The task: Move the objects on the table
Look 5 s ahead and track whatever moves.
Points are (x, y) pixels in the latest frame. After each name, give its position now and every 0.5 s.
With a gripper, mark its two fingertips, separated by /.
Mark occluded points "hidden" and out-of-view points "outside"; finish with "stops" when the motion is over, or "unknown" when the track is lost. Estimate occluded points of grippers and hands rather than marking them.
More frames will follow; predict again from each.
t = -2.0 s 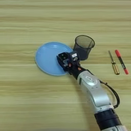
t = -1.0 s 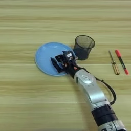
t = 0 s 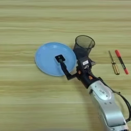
black robot gripper: (60, 59)/(78, 50) (74, 60)/(93, 55) (87, 60)/(109, 59) (96, 61)/(119, 63) (99, 62)/(121, 64) (99, 61)/(120, 65) (98, 60)/(118, 66) (97, 59)/(117, 66) (98, 59)/(117, 66) (102, 60)/(117, 65) (107, 62)/(116, 65)

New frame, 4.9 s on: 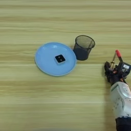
yellow-handled screwdriver: (113, 63) (112, 63) (112, 63) (113, 64) (113, 59) (109, 50) (92, 41) (62, 43) (51, 51) (49, 56) (49, 57)
black robot gripper: (107, 62)/(116, 65) (109, 62)/(115, 64) (111, 63)/(115, 65) (111, 64)/(115, 65) (111, 59)/(116, 60) (107, 50)/(112, 51) (90, 43)/(95, 42) (60, 44)/(65, 43) (49, 52)/(53, 51) (48, 57)/(52, 56) (48, 58)/(52, 57)

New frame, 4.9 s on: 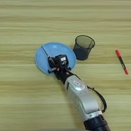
yellow-handled screwdriver: (49, 57) (50, 57) (50, 60) (51, 62) (51, 62) (51, 62) (51, 62) (51, 62) (51, 62) (51, 63) (51, 64)
black robot gripper: (48, 58)/(52, 57) (49, 58)/(53, 57) (48, 58)/(54, 57) (48, 59)/(54, 57) (49, 57)/(60, 54) (51, 55)/(65, 51) (53, 54)/(70, 49) (52, 55)/(69, 50) (52, 56)/(69, 51) (52, 57)/(68, 52) (53, 57)/(65, 53)

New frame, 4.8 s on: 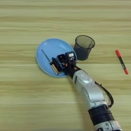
black and white charger block: (62, 59) (62, 58) (63, 57) (65, 55) (74, 60) (85, 63) (93, 67) (97, 67) (99, 65) (99, 63) (99, 63)
yellow-handled screwdriver: (51, 63) (51, 65) (51, 67) stops
blue plate: (57, 58) (56, 59) (56, 61) stops
black robot gripper: (52, 58)/(65, 53) (54, 56)/(65, 53) (55, 54)/(65, 51) (57, 52)/(68, 49) (66, 56)/(77, 54) (77, 60)/(89, 58) (86, 62)/(97, 62) (90, 62)/(101, 62) (91, 60)/(103, 60) (91, 59)/(103, 59) (87, 59)/(105, 58)

